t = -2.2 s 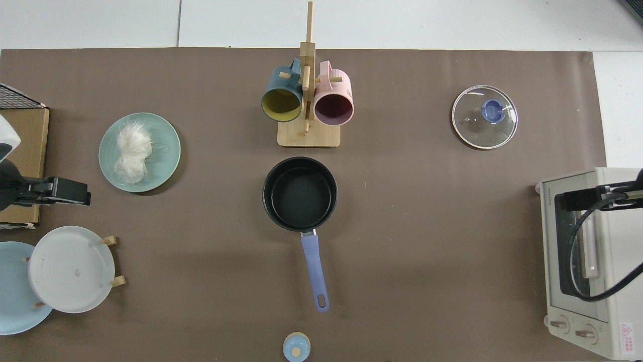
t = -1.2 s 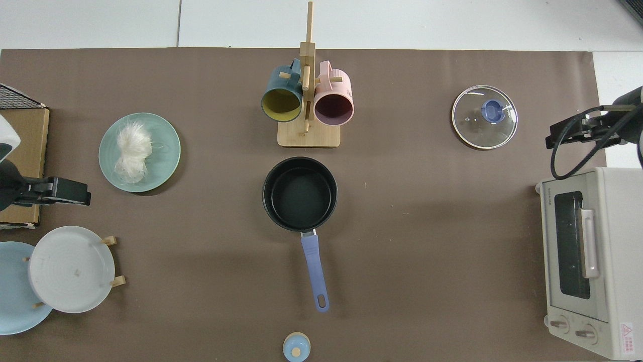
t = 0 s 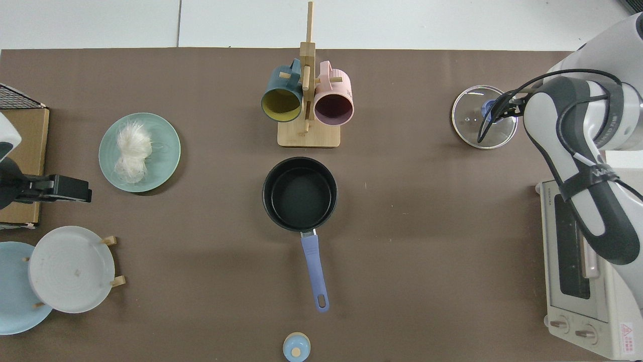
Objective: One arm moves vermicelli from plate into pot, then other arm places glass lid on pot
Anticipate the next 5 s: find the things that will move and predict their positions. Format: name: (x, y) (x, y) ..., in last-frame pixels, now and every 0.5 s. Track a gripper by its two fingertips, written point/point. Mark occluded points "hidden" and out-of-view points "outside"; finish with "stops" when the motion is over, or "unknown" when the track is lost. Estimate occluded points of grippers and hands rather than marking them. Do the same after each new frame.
white vermicelli bundle: (133, 152) (133, 152) (133, 152) (133, 152) (133, 151) (138, 148) (201, 176) (264, 198) (292, 201) (298, 201) (302, 200)
glass lid with blue knob: (484, 117) (484, 117) (484, 117) (484, 117) (484, 117) (484, 117) (484, 117) (486, 115) (488, 111) (494, 115) (493, 144)
robot's left gripper: (86, 178)/(32, 180) (122, 135)/(78, 136) (148, 140)/(109, 142) (154, 141)/(118, 143) (148, 140)/(126, 141) (151, 129)/(131, 131) (201, 159)/(178, 164) (297, 187)/(276, 191) (305, 180)/(287, 184) (312, 188)/(295, 191) (314, 190)/(292, 194)
robot's right gripper: (525, 116)/(488, 116) (509, 115)/(474, 115) (507, 111)/(472, 113) (506, 111)/(472, 112) (499, 108)/(465, 114) (502, 108)/(469, 113) (505, 113)/(471, 115) (499, 115)/(478, 117) (494, 109)/(478, 111) (509, 114)/(492, 117) (507, 150)/(490, 152)

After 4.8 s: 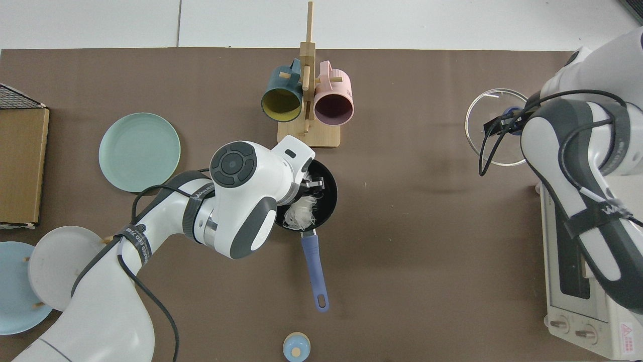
glass lid with blue knob: (502, 127) (479, 168) (418, 194) (356, 203) (316, 199) (300, 193) (297, 189) hidden hidden (299, 194) (299, 194)
robot's left gripper: (311, 191)/(295, 194) (313, 181)/(277, 188) (240, 153)/(196, 163) (124, 165)/(69, 171) (103, 182)/(49, 187) stops
robot's right gripper: (514, 129)/(496, 132) (487, 171)/(470, 174) (424, 204)/(406, 203) (364, 215)/(345, 211) (326, 200)/(308, 194) (307, 193)/(290, 186) (304, 193)/(287, 186) (306, 197)/(289, 190) (305, 199)/(289, 193) (322, 198)/(285, 183) (344, 179)/(302, 165)

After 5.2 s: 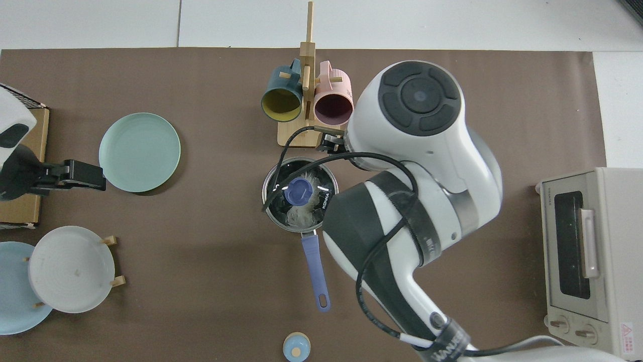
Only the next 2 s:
robot's left gripper: (100, 184)/(46, 189) (84, 177)/(31, 184) (80, 175)/(26, 181) stops
robot's right gripper: (379, 163)/(334, 151) (488, 149)/(441, 148) (569, 157)/(518, 161) (615, 168)/(561, 171) (612, 168)/(558, 171)

